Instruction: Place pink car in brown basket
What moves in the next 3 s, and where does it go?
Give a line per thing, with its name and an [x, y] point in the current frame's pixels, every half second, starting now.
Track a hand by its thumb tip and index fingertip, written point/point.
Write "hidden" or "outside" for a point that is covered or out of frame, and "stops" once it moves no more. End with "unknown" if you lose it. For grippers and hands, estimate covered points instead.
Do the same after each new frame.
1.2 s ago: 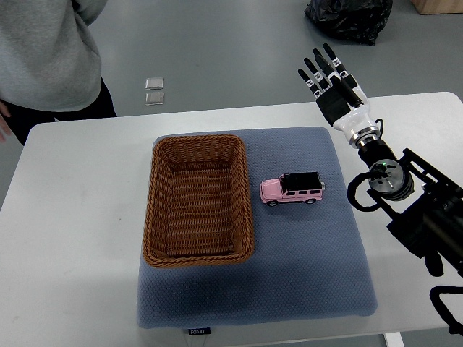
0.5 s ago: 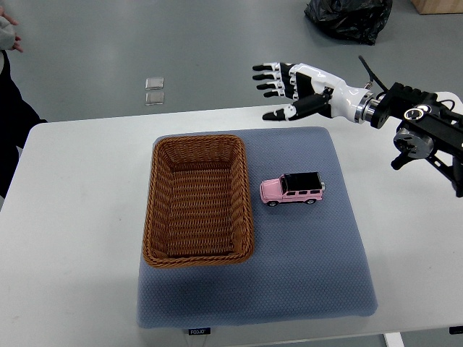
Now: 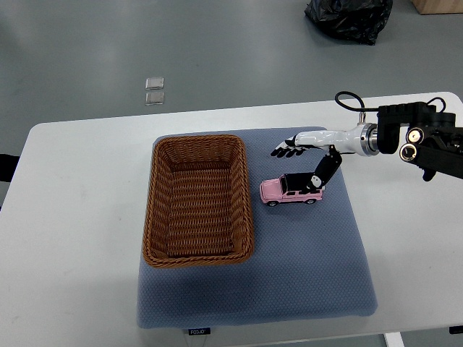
pink toy car: [292, 189] [292, 189] [277, 158] [261, 128] [207, 151] [195, 180] [201, 184]
black and white robot hand: [306, 190]/[273, 154] [304, 205]/[276, 171] [289, 173]/[265, 140] [275, 140]/[255, 109] [220, 160]/[200, 132] [207, 189]/[188, 163] [213, 194]/[195, 168]

